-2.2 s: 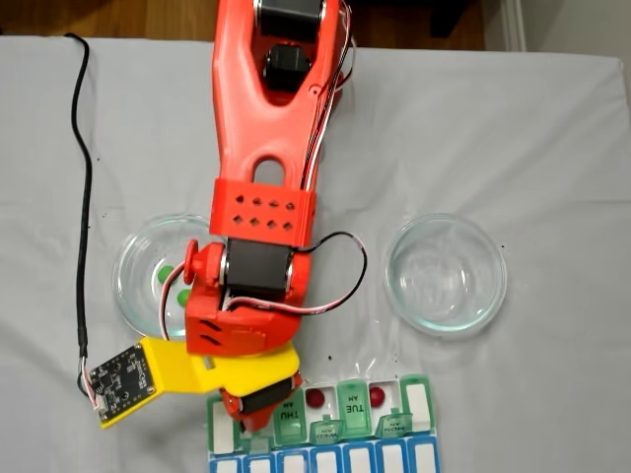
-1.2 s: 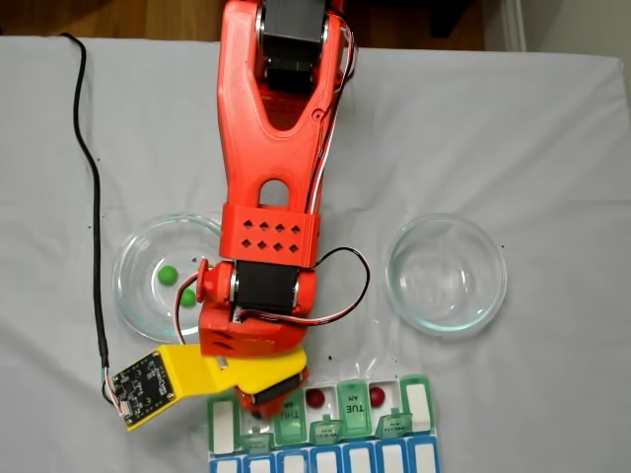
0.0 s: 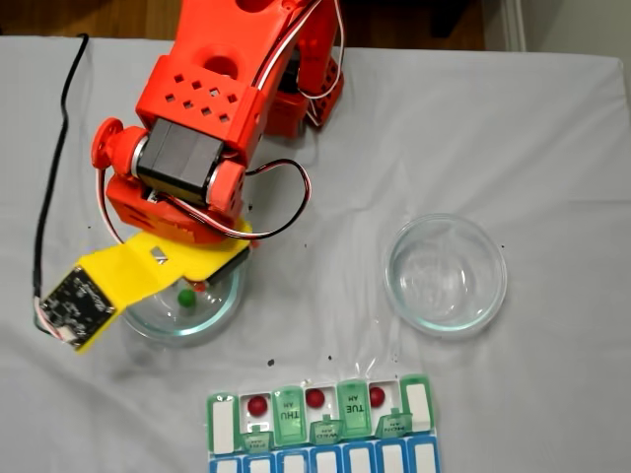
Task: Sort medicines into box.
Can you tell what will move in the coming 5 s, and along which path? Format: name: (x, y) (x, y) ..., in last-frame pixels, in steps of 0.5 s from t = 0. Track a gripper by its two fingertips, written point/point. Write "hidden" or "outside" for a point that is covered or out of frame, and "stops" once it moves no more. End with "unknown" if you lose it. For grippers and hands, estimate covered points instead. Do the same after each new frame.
gripper: (202, 268)/(202, 268) (192, 251)/(204, 263) (186, 249)/(207, 269) (189, 257)/(206, 277) (202, 263)/(217, 280) (203, 265)/(218, 282) (203, 260)/(217, 277) (199, 259)/(213, 276) (193, 264)/(207, 280) (192, 265)/(199, 274) (193, 260)/(200, 269)

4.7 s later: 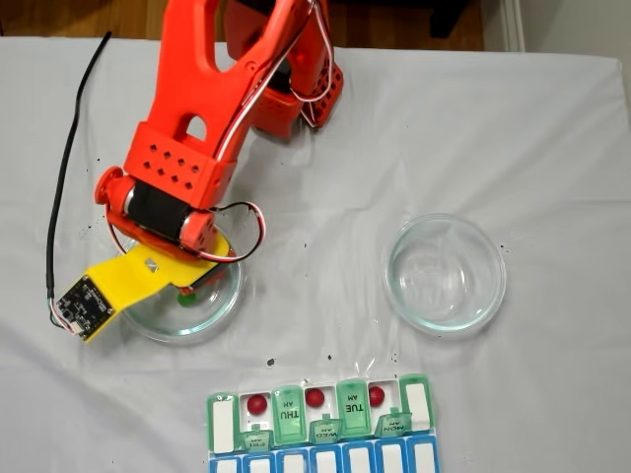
gripper: (196, 260)/(202, 268) (175, 273)/(182, 283) (300, 343)/(306, 354) (361, 366)/(367, 376) (375, 379)/(382, 389) (380, 396)/(387, 407) (377, 395)/(387, 410) (365, 369)/(381, 392) (254, 329)/(255, 330) (183, 286)/(184, 287) (175, 281)/(188, 296)

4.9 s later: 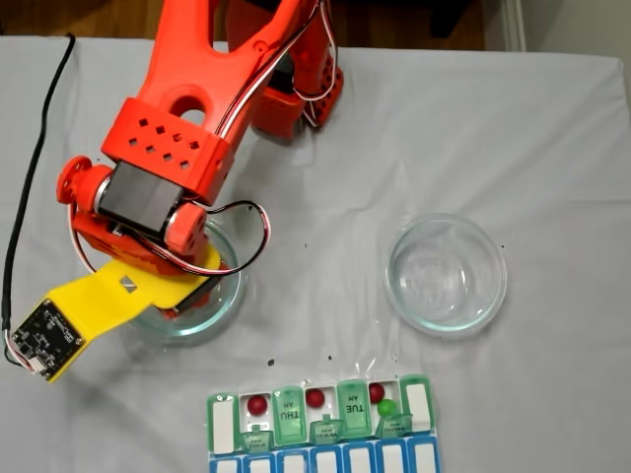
green pill: hidden (186, 298) (186, 298) hidden hidden hidden hidden hidden hidden hidden (292, 364)
gripper: (177, 284)/(189, 297) (176, 269)/(195, 290) (176, 278)/(195, 300) (174, 290)/(193, 311) (178, 295)/(196, 316) (183, 295)/(199, 314) (183, 296)/(200, 315) (183, 298)/(199, 316) (187, 301)/(194, 308) (191, 292)/(197, 300) (237, 340)/(241, 350)

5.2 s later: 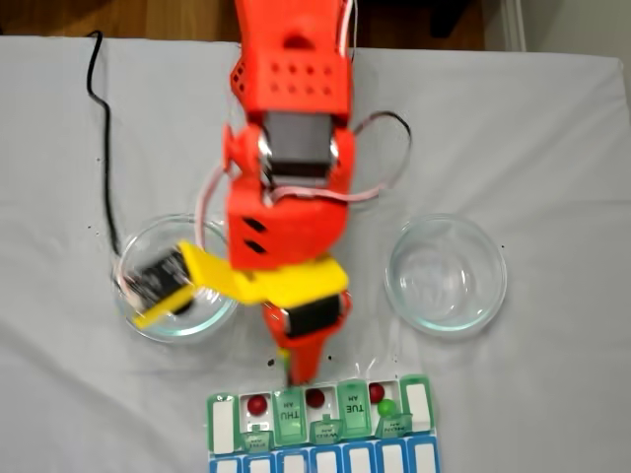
green pill: (292, 364) hidden hidden hidden hidden (312, 372) (314, 391) (315, 401) (320, 406) (325, 411) (325, 411)
gripper: (285, 367)/(290, 376) (315, 379)/(320, 388) (316, 408)/(321, 417) (312, 404)/(316, 413) (309, 377)/(314, 386) (309, 372)/(313, 381) (311, 395)/(316, 404) (311, 404)/(316, 412) (310, 401)/(325, 429) (307, 390)/(317, 410) (282, 329)/(283, 329)

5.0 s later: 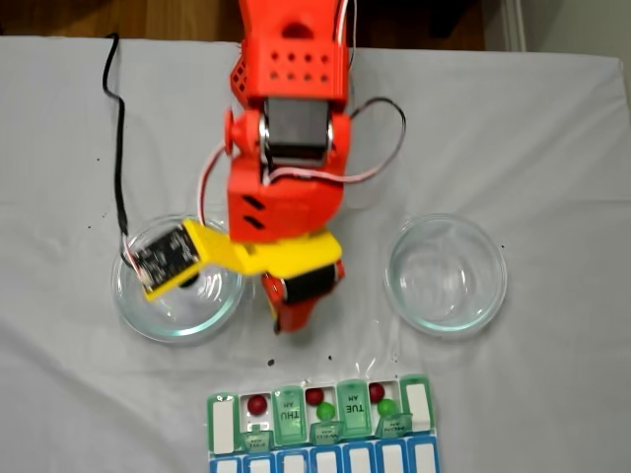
gripper: (282, 329)/(283, 329) (219, 261)/(219, 261) (174, 261)/(178, 264) (164, 271)/(184, 288) (164, 276)/(186, 295) (158, 273)/(180, 291) (154, 279)/(177, 296) (165, 267)/(187, 283) (154, 278)/(176, 293) (158, 275)/(179, 289) (159, 276)/(178, 290)

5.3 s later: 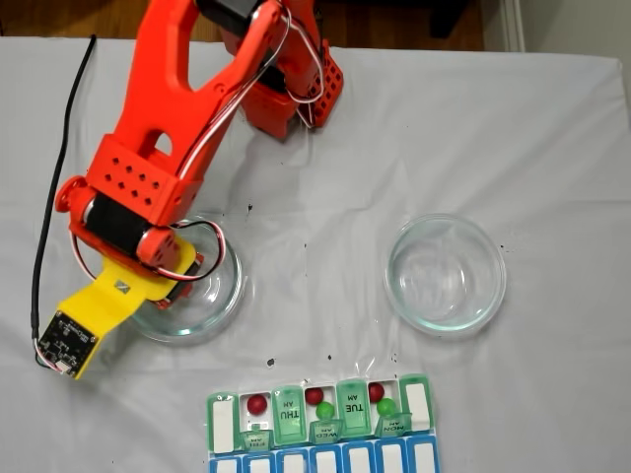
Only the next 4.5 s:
green pill: hidden hidden (223, 336) (243, 367) hidden hidden hidden hidden hidden (262, 420)
gripper: (161, 277)/(170, 283) (182, 271)/(190, 278) (204, 329)/(210, 338) (243, 370)/(247, 380) (242, 396)/(246, 406) (242, 406)/(246, 416) (245, 407)/(249, 417) (245, 427)/(250, 437) (254, 417)/(266, 441) (254, 412)/(264, 436)

